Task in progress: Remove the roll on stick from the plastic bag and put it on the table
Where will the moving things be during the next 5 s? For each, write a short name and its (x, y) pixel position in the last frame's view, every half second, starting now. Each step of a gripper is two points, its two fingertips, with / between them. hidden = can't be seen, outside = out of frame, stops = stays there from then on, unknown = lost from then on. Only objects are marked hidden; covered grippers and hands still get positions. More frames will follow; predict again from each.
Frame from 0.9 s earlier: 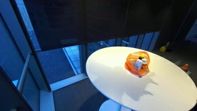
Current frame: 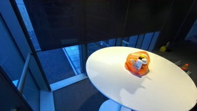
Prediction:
gripper: outside outside/(196, 36) (176, 35)/(168, 40) (163, 41)/(155, 43) (163, 41)/(155, 44) (157, 48)/(149, 50) (151, 54)/(144, 57) (145, 56)/(139, 58) (142, 58)/(135, 61) (140, 62)/(136, 63) (139, 61)/(136, 62)

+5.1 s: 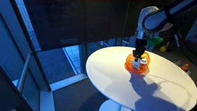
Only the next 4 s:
white roll-on stick: (136, 64) (135, 59) (133, 61) (136, 70) (135, 74) stops
gripper: (139, 60)/(136, 61) (138, 54)/(135, 55) (136, 55)/(134, 56) (138, 64)/(136, 66) (137, 68)/(136, 70) (142, 65)/(138, 69) (156, 51)/(151, 56) (165, 38)/(157, 42) unknown

